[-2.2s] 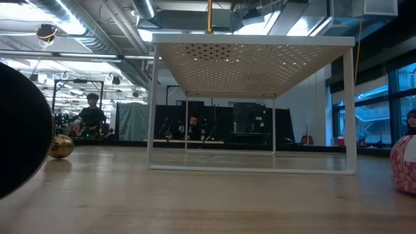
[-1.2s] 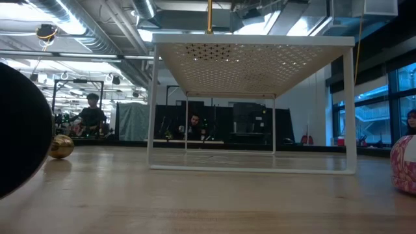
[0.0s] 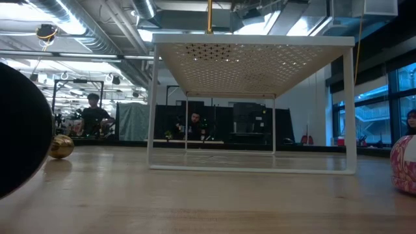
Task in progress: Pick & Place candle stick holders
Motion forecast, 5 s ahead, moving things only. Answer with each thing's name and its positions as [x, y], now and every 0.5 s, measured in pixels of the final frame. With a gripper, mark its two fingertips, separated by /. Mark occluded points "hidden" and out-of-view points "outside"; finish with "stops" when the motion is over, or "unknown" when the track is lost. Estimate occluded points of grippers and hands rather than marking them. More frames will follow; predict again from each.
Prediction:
gold candlestick holder with black felt base: [25, 134] [25, 134] [25, 134] [25, 134] [25, 134] [25, 134] [25, 134] [27, 134] [29, 133] [59, 136] [103, 140]

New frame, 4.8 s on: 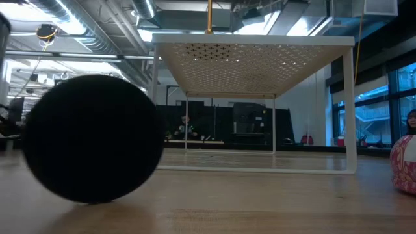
gold candlestick holder with black felt base: [90, 139] [124, 140] [137, 140] [151, 141] [153, 141] [150, 141] [150, 141] [150, 141] [150, 141] [155, 141] [163, 142]
white perforated metal shelf: [244, 88] [244, 88] [244, 88] [229, 85] [230, 85] [235, 85] stops
gold candlestick holder: [209, 14] [209, 14] [209, 14] [191, 12] [193, 12] [197, 11] [199, 11] stops
dark candle jar with orange leaf label: [0, 81] [6, 104] [21, 108] [33, 109] [34, 109] [34, 109] [34, 109] [35, 109] [35, 109] [40, 110] [48, 110]
robot's left gripper: outside outside outside [23, 92]/outside [15, 94]/outside [16, 94]/outside [18, 92]/outside [22, 91]/outside [23, 91]/outside [28, 88]/outside [41, 82]/outside
robot's right gripper: outside outside outside outside/[234, 5] outside/[237, 10] outside outside/[342, 15] [337, 30]/[332, 40] [336, 64]/[334, 67] [324, 71]/[324, 74] [331, 27]/[328, 35]

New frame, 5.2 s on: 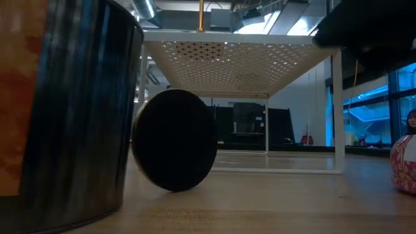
white perforated metal shelf: [234, 87] [218, 89] [213, 89] [214, 90] [219, 92] [224, 94] stops
gold candlestick holder: [201, 14] [184, 16] [176, 16] [178, 17] [185, 18] [192, 19] stops
dark candle jar with orange leaf label: [51, 110] [54, 110] [56, 110] [58, 110] [62, 110] [68, 110] [77, 110] [87, 110] [105, 107] [88, 120] [91, 120]
robot's left gripper: [54, 74]/outside [61, 70]/outside [61, 70]/outside [66, 67]/outside [67, 67]/outside [71, 63]/outside [57, 58]/outside [82, 43]/[27, 3] [59, 93]/outside [44, 67]/outside [66, 35]/outside
robot's right gripper: [316, 35]/[313, 43] [261, 35]/[261, 44] [274, 80]/[275, 83] [282, 93]/[283, 93] [294, 106]/[295, 106] [310, 96]/[311, 97] outside [341, 4]/[339, 8] [240, 62]/[242, 65] [238, 56]/[240, 59] [241, 48]/[242, 52]

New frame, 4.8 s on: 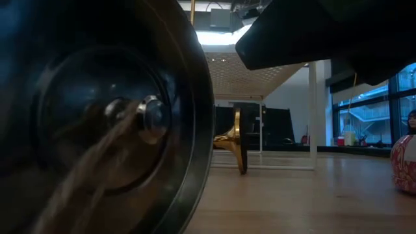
dark candle jar with orange leaf label: [88, 120] [95, 120] [103, 119] [115, 118] [129, 118] [132, 117] [131, 116] [116, 88] [91, 49] hidden hidden
robot's left gripper: [37, 63]/outside [75, 51]/outside [124, 55]/outside [148, 114]/outside [161, 120]/outside [167, 144]/outside outside [123, 179]/outside [109, 21]/outside outside outside
robot's right gripper: [241, 56]/[242, 59] [245, 48]/[246, 52] [255, 43]/[256, 48] [265, 34]/[266, 39] [266, 31]/[266, 36] [267, 27]/[267, 32] [272, 23]/[272, 29] [291, 19]/[290, 26] [300, 15]/[299, 23] outside outside

